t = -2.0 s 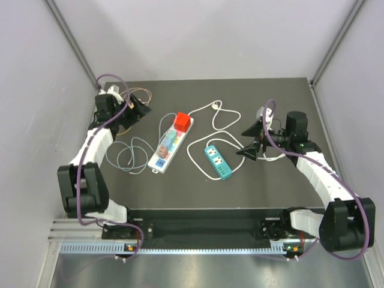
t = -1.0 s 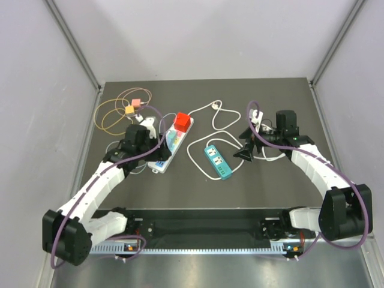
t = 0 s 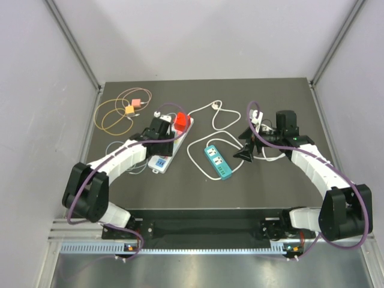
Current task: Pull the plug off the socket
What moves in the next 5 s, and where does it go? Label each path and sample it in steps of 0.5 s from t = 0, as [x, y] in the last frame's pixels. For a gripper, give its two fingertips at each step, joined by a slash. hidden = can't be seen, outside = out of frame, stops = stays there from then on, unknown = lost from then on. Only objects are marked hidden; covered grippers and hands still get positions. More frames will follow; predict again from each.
white power strip with red cube adapter: [171, 144] [172, 144] [179, 147] [186, 152] [188, 155] [190, 149] [191, 143] [214, 134] [212, 137] stops
brown plug adapter: hidden hidden [177, 158] [178, 160] [180, 163] [181, 160] [182, 156] [180, 156] [159, 129] hidden hidden
light blue charger plug: hidden hidden [181, 149] [182, 151] [184, 154] [185, 150] [185, 145] [211, 139] [209, 142] stops
mint green charger plug: hidden [172, 135] [178, 138] [185, 143] [187, 146] [187, 141] [187, 135] [207, 129] [206, 131] stops
light blue charging cable: [133, 156] [134, 156] [138, 155] [144, 154] [145, 154] [146, 154] [147, 154] [166, 153] [169, 153] stops
robot's left gripper: [159, 151]/[170, 152] [163, 151]/[168, 152] [171, 152]/[176, 152] [177, 158]/[182, 157] [179, 161]/[183, 160] [180, 161]/[184, 160] [181, 158]/[185, 157] [179, 156]/[184, 156] [155, 131]/[162, 131] [131, 111]/[136, 108] [122, 104]/[126, 101]
robot's right gripper: [232, 155]/[238, 138] [232, 155]/[237, 138] [211, 156]/[217, 144] [193, 146]/[204, 149] [193, 140]/[201, 145] [192, 142]/[196, 145] [195, 131]/[199, 132] [209, 119]/[212, 120] [209, 122]/[212, 123] [208, 121]/[210, 121] [207, 120]/[209, 121]

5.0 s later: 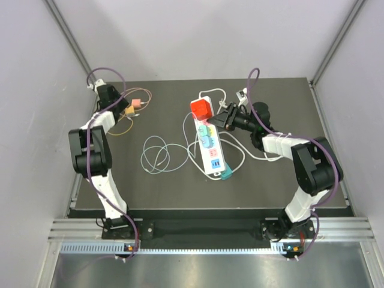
white power strip with red cube adapter: [209, 136] [209, 136] [209, 136] [210, 137] [211, 137] [211, 138] [211, 138] [211, 137] [211, 137] [204, 140] [201, 139]
robot's left gripper: [122, 104]/[126, 101] [127, 101]/[129, 97] [123, 103]/[131, 93] [136, 106]/[145, 97] [168, 136]/[175, 135] [203, 163]/[212, 163] [202, 148]/[216, 146] [204, 144]/[214, 143] [205, 143]/[212, 143] [198, 148]/[203, 147] [194, 148]/[200, 149]

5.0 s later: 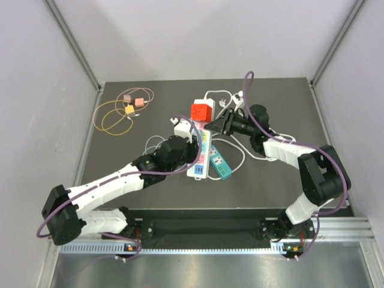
white power strip with red cube adapter: [201, 139] [204, 138] [210, 136] [211, 135] [211, 135] [211, 135] [211, 136] [211, 136] [210, 137] [209, 140] [206, 145]
light blue charger plug: hidden hidden [207, 150] [199, 137] [162, 92] [120, 53] [57, 31] hidden [71, 30] [137, 27] [163, 4]
light blue charging cable: [167, 151] [169, 151] [170, 153] [170, 155] [167, 144] [155, 127] [130, 122] [110, 127] [128, 127] [167, 121] [171, 119]
robot's left gripper: [193, 148]/[200, 149] [197, 147]/[204, 149] [201, 148]/[208, 150] [195, 134]/[201, 137] [155, 92]/[163, 94] [118, 52]/[127, 52] [59, 32]/[64, 29] outside outside [178, 45]/[189, 46] outside
robot's right gripper: [206, 126]/[208, 126] [208, 124]/[210, 125] [212, 121]/[215, 122] [212, 121]/[215, 122] [213, 121]/[215, 121] [212, 121]/[215, 121] [212, 122]/[215, 122] [212, 122]/[215, 122] [211, 123]/[214, 124] [207, 128]/[210, 128] [205, 131]/[207, 131]

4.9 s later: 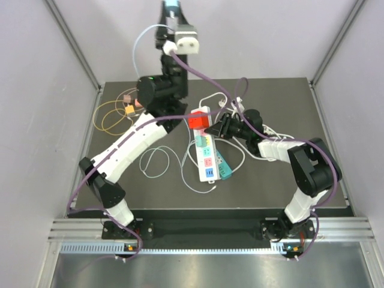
light blue charger plug: [172, 5] [104, 2] [61, 13] [32, 41] hidden hidden hidden [121, 106] stops
light blue charging cable: [174, 120] [151, 109] [123, 117] [117, 123] [150, 114] [162, 118] [160, 127] stops
robot's left gripper: [164, 1]/[176, 2] outside [60, 20]/[71, 16] [34, 46]/[44, 41] [96, 48]/[103, 45] [116, 71]/[120, 67] [114, 95]/[118, 91] [115, 107]/[123, 96] [130, 96]/[139, 85] [159, 127]/[173, 130] [178, 139]/[186, 150]
robot's right gripper: [204, 130]/[207, 131] [205, 131]/[207, 131] [205, 131]/[207, 131] [205, 130]/[208, 131] [206, 130]/[209, 130] [209, 128]/[211, 129] [209, 128]/[212, 128] [210, 127]/[212, 128] stops

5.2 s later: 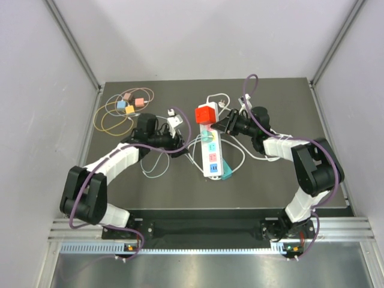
light blue charging cable: [161, 128] [158, 126] [147, 117] [138, 113] [132, 118] [131, 124] stops
robot's left gripper: [185, 143]/[190, 151] [186, 145]/[186, 145] [152, 130]/[152, 130] [120, 111]/[120, 111] [114, 121]/[120, 110] [123, 103]/[130, 94] [179, 131]/[188, 130] [193, 133]/[209, 131] [202, 138]/[215, 137] [204, 136]/[210, 136] [199, 137]/[204, 137]

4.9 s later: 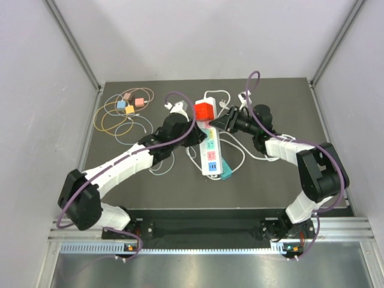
white power strip with red cube adapter: [209, 137] [206, 134] [214, 133] [214, 133] [214, 133] [214, 133] [215, 132] [217, 131] [217, 131] [217, 131] [217, 134]
mint green charger plug: [203, 134] [199, 132] [186, 122] hidden hidden [92, 41] hidden hidden [125, 116] [117, 119] [115, 119]
robot's left gripper: [199, 136]/[204, 135] [193, 133]/[198, 134] [181, 124]/[187, 124] [128, 101]/[134, 100] [119, 77]/[124, 73] [91, 42]/[96, 38] [114, 83]/[119, 80] [122, 110]/[126, 107] [116, 116]/[131, 105] [122, 108]/[139, 99] [178, 116]/[189, 114]
robot's right gripper: [211, 122]/[213, 123] [211, 122]/[213, 122] [215, 119]/[218, 120] [215, 119]/[218, 119] [216, 119]/[218, 119] [216, 119]/[219, 119] [218, 118]/[220, 118] [219, 117]/[222, 117] [219, 117]/[222, 117] [219, 117]/[222, 118] [218, 121]/[221, 121]

